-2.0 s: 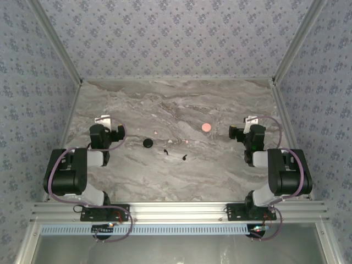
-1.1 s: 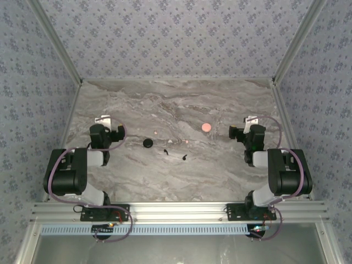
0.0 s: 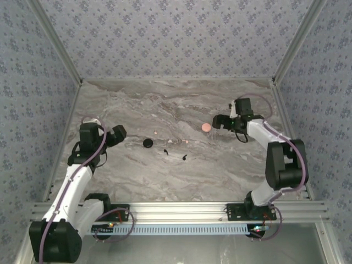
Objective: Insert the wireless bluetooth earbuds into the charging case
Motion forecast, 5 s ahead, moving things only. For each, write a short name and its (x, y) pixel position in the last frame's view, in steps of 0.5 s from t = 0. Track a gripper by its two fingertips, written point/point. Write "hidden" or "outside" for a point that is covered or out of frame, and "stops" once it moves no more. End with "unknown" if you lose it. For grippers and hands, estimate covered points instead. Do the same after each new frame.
pink round charging case: (206, 128) (206, 128) (203, 128) (200, 128) (199, 128) (199, 128) (199, 128) (199, 128) (200, 127) (198, 124) (190, 109)
robot's left gripper: (105, 138)/(121, 129) (115, 139)/(132, 131) (122, 139)/(138, 131) (142, 130)/(157, 125) (172, 123)/(182, 119) (187, 126)/(193, 123) (191, 129)/(198, 126) (194, 129)/(200, 126) (197, 127)/(200, 125) (196, 126)/(198, 125) (187, 106)/(189, 105)
robot's right gripper: (216, 123)/(232, 127) (207, 127)/(216, 130) (201, 124)/(208, 126) (197, 124)/(205, 126) (203, 123)/(207, 125) (202, 124)/(205, 126) (202, 126)/(205, 127) (202, 126)/(204, 128) (203, 126)/(205, 128) (206, 124)/(209, 127) (207, 110)/(211, 113)

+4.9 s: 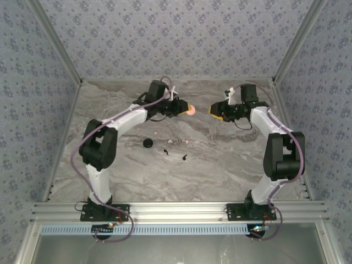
pink round charging case: (190, 110) (189, 104) (189, 106) (189, 108) (189, 106) (190, 101) (189, 101) (189, 101) (189, 106) (188, 112) (190, 113)
robot's left gripper: (188, 110)/(190, 109) (187, 103)/(188, 103) (187, 106)/(188, 106) (187, 107)/(188, 107) (187, 108)/(190, 108) (185, 108)/(188, 107) (188, 105)/(190, 105) (189, 105)/(191, 105) (187, 107)/(188, 109) (187, 113)/(188, 116) (189, 116)/(190, 119)
robot's right gripper: (208, 112)/(212, 115) (197, 106)/(200, 107) (193, 104)/(196, 105) (190, 107)/(192, 107) (191, 106)/(192, 106) (193, 100)/(193, 101) (192, 101)/(192, 101) (192, 102)/(193, 102) (196, 106)/(201, 105) (193, 115)/(198, 113) (194, 114)/(199, 112)

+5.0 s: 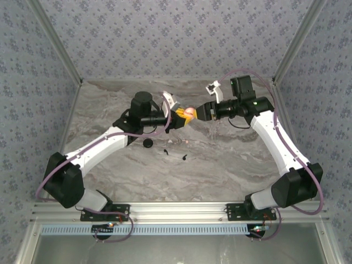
pink round charging case: (190, 113) (191, 116) (178, 113) (170, 117) (168, 120) stops
robot's left gripper: (189, 116)/(190, 118) (189, 118)/(191, 121) (176, 114)/(178, 116) (168, 120)/(170, 123) (167, 123)/(169, 125) stops
robot's right gripper: (193, 114)/(199, 112) (198, 109)/(205, 108) (202, 121)/(209, 121) (188, 137)/(191, 137) (182, 145)/(183, 145) (184, 145)/(185, 145) (185, 141)/(187, 141) (183, 137)/(188, 137) stops

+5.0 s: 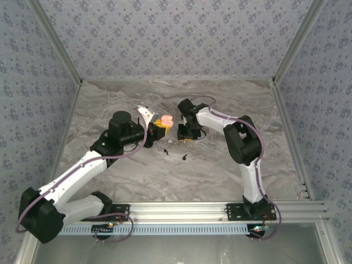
pink round charging case: (167, 122) (166, 122) (165, 122) (165, 122) (164, 122) (164, 123) (163, 124) (166, 131) (171, 131) (172, 130) (174, 129)
robot's left gripper: (166, 125)/(168, 127) (165, 125)/(167, 127) (164, 125)/(166, 127) (164, 125)/(166, 127) (164, 125)/(166, 127) (163, 125)/(165, 127) (163, 128)/(165, 129) (166, 134)/(168, 135) (170, 134)/(172, 135) (172, 133)/(174, 134) (174, 132)/(176, 133)
robot's right gripper: (181, 139)/(187, 140) (183, 140)/(187, 140) (183, 140)/(187, 140) (182, 140)/(187, 140) (183, 140)/(187, 140) (184, 140)/(187, 139) (185, 139)/(188, 139) (190, 137)/(193, 138) (188, 127)/(191, 127) (184, 123)/(187, 124) (178, 122)/(181, 123)

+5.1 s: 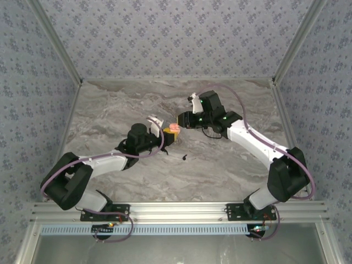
pink round charging case: (174, 129) (175, 129) (175, 129) (175, 128) (175, 128) (174, 127) (173, 126) (172, 126) (168, 126) (160, 127) (151, 128)
pink earbud: hidden hidden hidden hidden hidden hidden hidden hidden (168, 126) (162, 127) (153, 128)
robot's left gripper: (174, 132)/(176, 133) (175, 132)/(177, 133) (175, 132)/(177, 133) (175, 131)/(177, 132) (175, 130)/(176, 132) (174, 130)/(176, 132) (173, 129)/(175, 130) (173, 129)/(175, 131) (171, 129)/(173, 130) (160, 130)/(162, 131) (150, 131)/(152, 133)
robot's right gripper: (177, 121)/(180, 121) (176, 120)/(179, 120) (176, 121)/(179, 121) (176, 122)/(179, 122) (174, 122)/(177, 122) (174, 123)/(177, 123) (174, 123)/(176, 123) (172, 124)/(178, 124) (177, 120)/(186, 120) (186, 123)/(195, 123) (168, 124)/(175, 124)

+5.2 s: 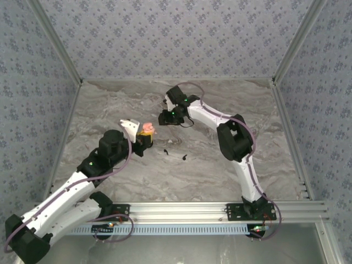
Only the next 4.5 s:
pink earbud: (156, 133) (156, 133) (156, 133) (162, 134) (172, 136) (182, 138) (186, 138) (185, 138) (187, 139) (189, 139)
robot's right gripper: (161, 124)/(167, 124) (153, 128)/(159, 128) (153, 130)/(158, 130) (156, 132)/(159, 131) (169, 134)/(172, 134) (185, 137)/(188, 137) (183, 134)/(189, 134) (179, 136)/(181, 135) (181, 140)/(183, 140) (187, 139)/(189, 138)

